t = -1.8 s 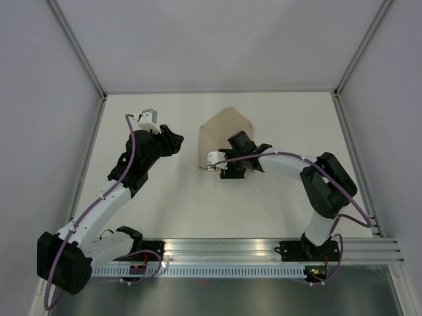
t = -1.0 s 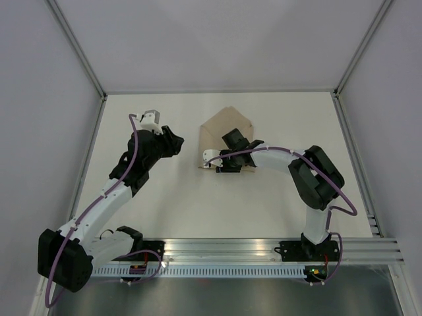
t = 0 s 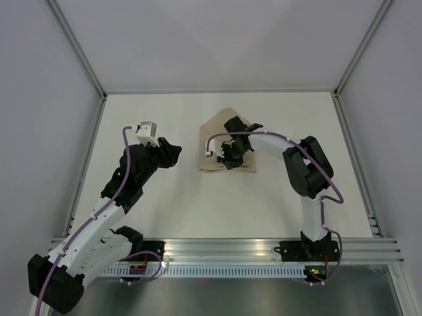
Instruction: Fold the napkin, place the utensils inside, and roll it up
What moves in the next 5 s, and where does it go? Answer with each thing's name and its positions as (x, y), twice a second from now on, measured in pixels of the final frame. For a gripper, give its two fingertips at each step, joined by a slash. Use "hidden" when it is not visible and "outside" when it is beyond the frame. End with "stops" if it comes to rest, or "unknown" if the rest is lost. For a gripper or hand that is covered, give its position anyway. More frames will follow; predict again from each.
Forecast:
beige cloth napkin: (228, 144) (232, 150) (236, 157) (237, 160) (237, 160) (238, 161) (239, 161) (239, 161) (238, 163) (237, 165) (236, 166)
robot's left gripper: (173, 147)/(180, 147) (191, 161)/(197, 164) (215, 176)/(221, 185) (230, 175)/(235, 188) (233, 178)/(237, 191) (231, 176)/(233, 188) (234, 184)/(234, 185) (236, 186)/(236, 187) (237, 190)/(237, 191) stops
robot's right gripper: (229, 168)/(229, 166) (234, 176)/(233, 175) (236, 184)/(236, 182) (236, 185)/(236, 184) (236, 185)/(236, 184) (237, 186)/(237, 185) (238, 186)/(238, 185) (240, 188)/(240, 184) (247, 174)/(250, 168) (261, 174)/(265, 166) (252, 188)/(254, 177)

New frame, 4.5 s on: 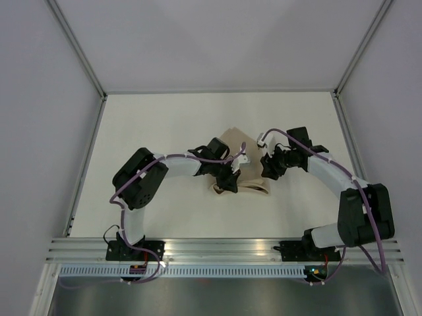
robot's left gripper: (237, 191)/(237, 192) (236, 191)/(236, 191) (235, 193)/(235, 194) (235, 194)/(235, 195) (234, 193)/(234, 194) (230, 177)/(232, 180) (205, 156)/(211, 160) (203, 177)/(212, 184) (225, 186)/(231, 199) (231, 188)/(235, 201) (235, 192)/(236, 196)
robot's right gripper: (262, 175)/(266, 167) (251, 189)/(253, 178) (243, 195)/(243, 183) (237, 197)/(237, 186) (235, 193)/(235, 190) (237, 197)/(236, 194) stops

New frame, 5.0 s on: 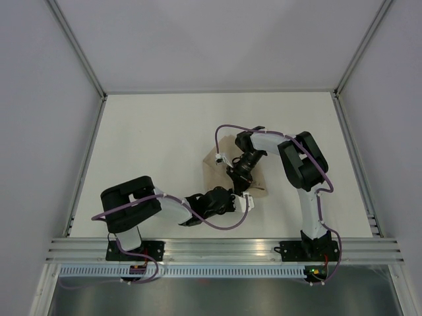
robot's left gripper: (235, 193)/(236, 196) (236, 193)/(237, 196) (236, 193)/(237, 197) (237, 194)/(237, 197) (236, 194)/(237, 197) (236, 194)/(237, 196) (237, 196)/(237, 197) (236, 197)/(237, 198) (236, 197)/(237, 199) (225, 182)/(228, 186) (203, 155)/(210, 160)
robot's right gripper: (236, 197)/(236, 196) (238, 196)/(238, 195) (238, 196)/(238, 194) (240, 196)/(240, 192) (250, 173)/(252, 166) (257, 183)/(259, 171) (244, 197)/(244, 184) (241, 200)/(240, 192) (240, 197)/(240, 195) stops

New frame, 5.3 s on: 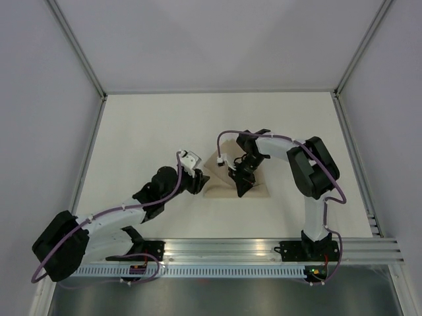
beige cloth napkin: (234, 173) (235, 172) (235, 172) (236, 172) (237, 172) (237, 174) (237, 178) (237, 182) (235, 184) (232, 185) (225, 185)
robot's left gripper: (202, 170)/(209, 176) (222, 183)/(229, 196) (232, 183)/(237, 198) (233, 188)/(235, 193) (237, 189)/(238, 193) (240, 191)/(241, 195) (241, 196)/(242, 199) (242, 201)/(243, 203) (241, 204)/(242, 206) (239, 203)/(239, 206) (222, 180)/(227, 186)
robot's right gripper: (239, 195)/(239, 194) (239, 195)/(239, 194) (239, 195)/(239, 194) (239, 195)/(239, 193) (240, 195)/(241, 192) (244, 188)/(245, 183) (261, 173)/(264, 166) (257, 201)/(256, 185) (249, 209)/(246, 195) (245, 205)/(244, 201) (237, 204)/(236, 200)

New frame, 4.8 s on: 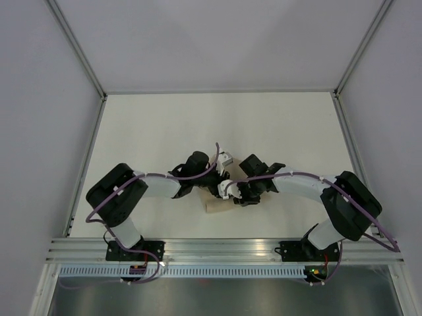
beige cloth napkin: (229, 185) (218, 186) (226, 183) (231, 181) (235, 183) stops
robot's left gripper: (232, 188)/(235, 193) (199, 170)/(209, 175) (191, 152)/(203, 156) (201, 159)/(211, 167) (222, 185)/(229, 200) (230, 190)/(235, 209) (236, 195)/(237, 202) (240, 201)/(240, 201) stops
robot's right gripper: (242, 205)/(241, 201) (230, 203)/(229, 199) (235, 202)/(235, 199) (236, 201)/(237, 199) (239, 203)/(240, 202) (241, 204)/(242, 204) (242, 205)/(243, 205) (245, 203)/(247, 202) (253, 174)/(254, 170) (264, 186)/(267, 174) (256, 206)/(256, 190)

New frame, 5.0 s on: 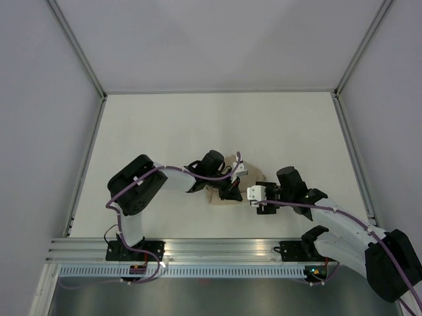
beige cloth napkin: (238, 183) (237, 184) (233, 181) (228, 176) (227, 178) (228, 179) (237, 185) (238, 192) (238, 192) (240, 188) (239, 186)
robot's left gripper: (242, 199)/(242, 199) (242, 200)/(242, 200) (231, 189)/(234, 196) (214, 180)/(221, 187) (210, 171)/(218, 178) (206, 159)/(215, 167) (224, 179)/(233, 198) (236, 191)/(239, 210) (241, 200)/(241, 205) (244, 202)/(244, 202) (245, 199)/(245, 199)
robot's right gripper: (256, 206)/(256, 191) (254, 199)/(254, 194) (251, 197)/(251, 194) (242, 192)/(241, 189) (242, 194)/(241, 191) (242, 193)/(241, 190) (247, 201)/(247, 200) (251, 206)/(251, 206) (252, 206)/(252, 205) (253, 201)/(254, 199) (266, 167)/(268, 162)

